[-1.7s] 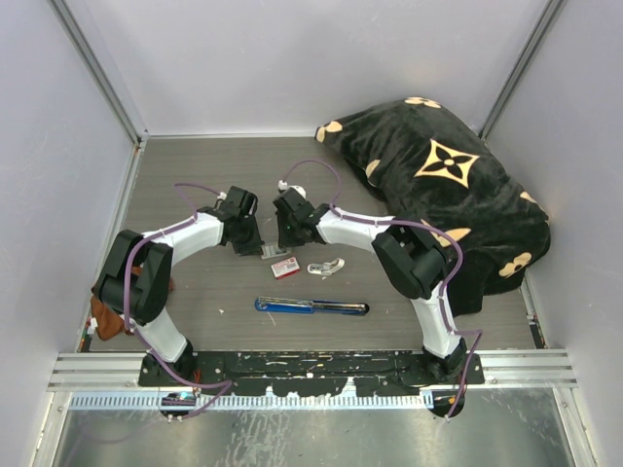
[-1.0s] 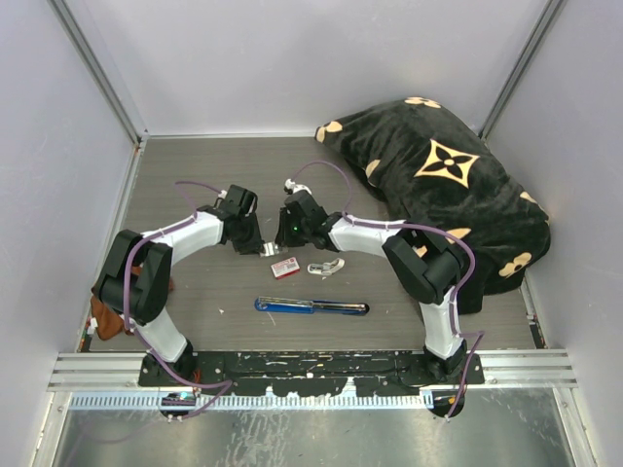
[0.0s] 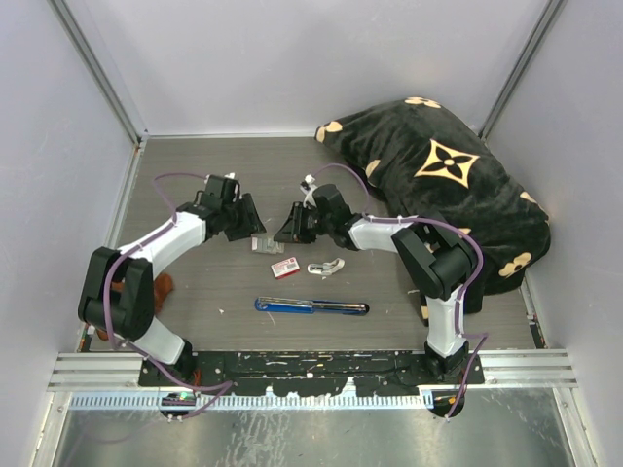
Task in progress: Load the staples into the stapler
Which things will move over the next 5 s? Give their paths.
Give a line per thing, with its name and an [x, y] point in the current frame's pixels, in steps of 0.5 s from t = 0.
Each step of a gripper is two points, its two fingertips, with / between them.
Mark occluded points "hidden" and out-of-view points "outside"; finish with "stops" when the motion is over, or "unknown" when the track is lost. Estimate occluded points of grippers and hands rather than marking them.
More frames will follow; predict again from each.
robot's left gripper: [251, 234]/[264, 229] [258, 246]/[268, 242] [260, 248]/[267, 245] [260, 248]/[267, 245] [258, 244]/[266, 242] [252, 232]/[264, 229] [254, 242]/[266, 238] stops
robot's right gripper: [276, 239]/[279, 239] [279, 241]/[283, 242] [282, 243]/[290, 244] [279, 242]/[286, 242] [283, 242]/[287, 242] [281, 236]/[284, 236] [282, 237]/[286, 237] [281, 248]/[287, 245] [281, 246]/[288, 243] [279, 249]/[287, 245] [277, 252]/[286, 247]

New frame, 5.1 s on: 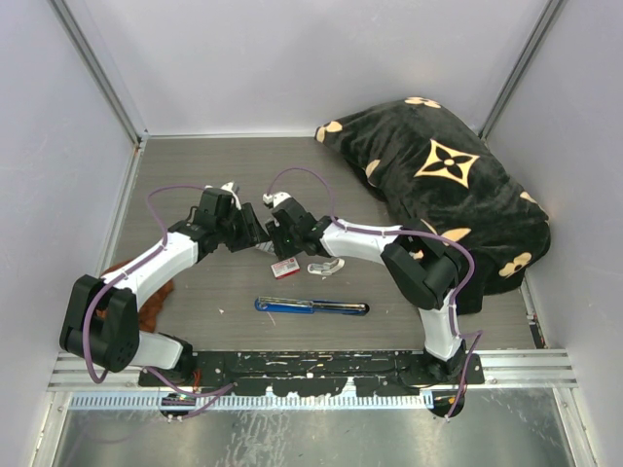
silver staple strip: hidden hidden hidden hidden hidden hidden [301, 252] [306, 278] [306, 283] stops
robot's left gripper: [256, 243]/[269, 238] [255, 244]/[268, 239] [254, 245]/[267, 239] [253, 246]/[266, 240] [251, 246]/[265, 240] [239, 232]/[255, 228] [266, 248]/[280, 259] [288, 264]/[297, 288] [301, 276]/[309, 298] [303, 272]/[312, 292] [305, 275]/[312, 289]
robot's right gripper: [277, 252]/[287, 247] [272, 245]/[281, 241] [273, 249]/[281, 245] [274, 251]/[282, 247] [276, 252]/[281, 250] [276, 238]/[280, 236] [307, 251]/[310, 250] [311, 280]/[313, 281] [310, 283]/[312, 285] stops

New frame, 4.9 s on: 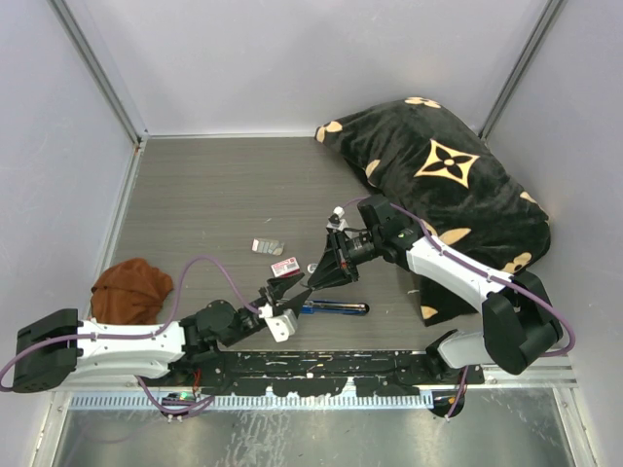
robot's left gripper: [305, 274]/[312, 289] [307, 279]/[311, 288] [308, 282]/[311, 288] [281, 265]/[292, 278] [289, 272]/[300, 277] [286, 283]/[297, 287] [294, 277]/[304, 282] [296, 277]/[304, 282] [300, 276]/[303, 278] [306, 280]/[309, 282] [306, 288]/[308, 290]
robot's right gripper: [309, 284]/[312, 287] [309, 284]/[312, 288] [307, 275]/[316, 287] [322, 257]/[337, 259] [334, 257]/[350, 255] [345, 257]/[362, 254] [346, 256]/[363, 254] [346, 255]/[362, 254] [345, 255]/[362, 254] [336, 265]/[350, 258] [323, 277]/[334, 264]

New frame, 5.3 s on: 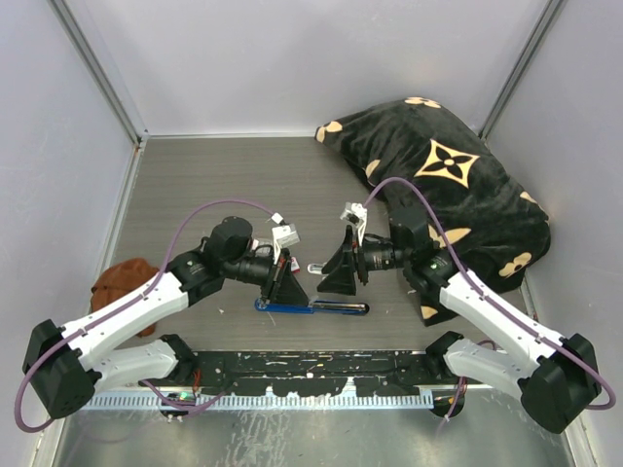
silver staple strip: [312, 300] [311, 304] [309, 302] [306, 295] [290, 298] hidden hidden hidden hidden hidden hidden
robot's left gripper: [307, 299]/[308, 302] [307, 300]/[307, 303] [306, 299]/[307, 301] [283, 270]/[295, 282] [243, 280]/[253, 275] [244, 291]/[250, 288] [247, 300]/[252, 297] [249, 301]/[254, 299] stops
robot's right gripper: [318, 288]/[321, 271] [312, 300]/[313, 288] [312, 299]/[311, 295] [310, 294]/[310, 290] [289, 294]/[291, 290] [270, 299]/[272, 295] [260, 298]/[262, 293] stops

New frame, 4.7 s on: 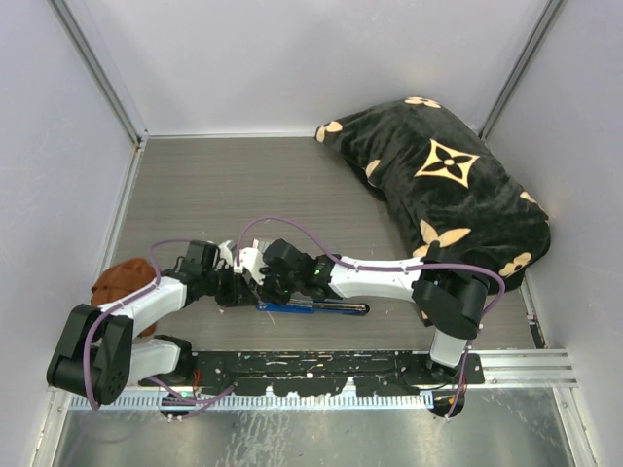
robot's left gripper: [254, 302]/[258, 301] [254, 302]/[257, 301] [254, 302]/[257, 301] [254, 302]/[257, 301] [254, 301]/[257, 301] [254, 301]/[257, 300] [254, 301]/[257, 300] [255, 301]/[257, 300] [255, 301]/[257, 300] [253, 299]/[257, 298] [243, 254]/[253, 251]
robot's right gripper: [263, 299]/[264, 293] [262, 297]/[263, 292] [262, 298]/[264, 293] [262, 298]/[263, 293] [262, 298]/[263, 293] [264, 298]/[265, 293] [267, 300]/[269, 295] [265, 299]/[267, 294] [265, 303]/[268, 292] [264, 290]/[271, 272] [298, 242]/[314, 232]

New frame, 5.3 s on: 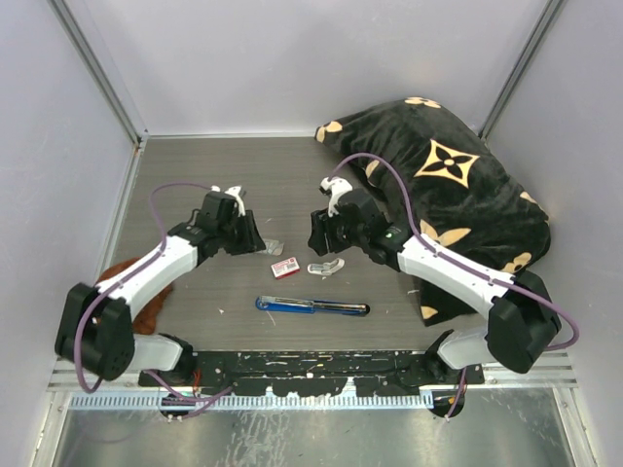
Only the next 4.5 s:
robot's right gripper: [310, 243]/[327, 236] [295, 242]/[311, 238] [278, 238]/[291, 235] [280, 245]/[287, 244] stops

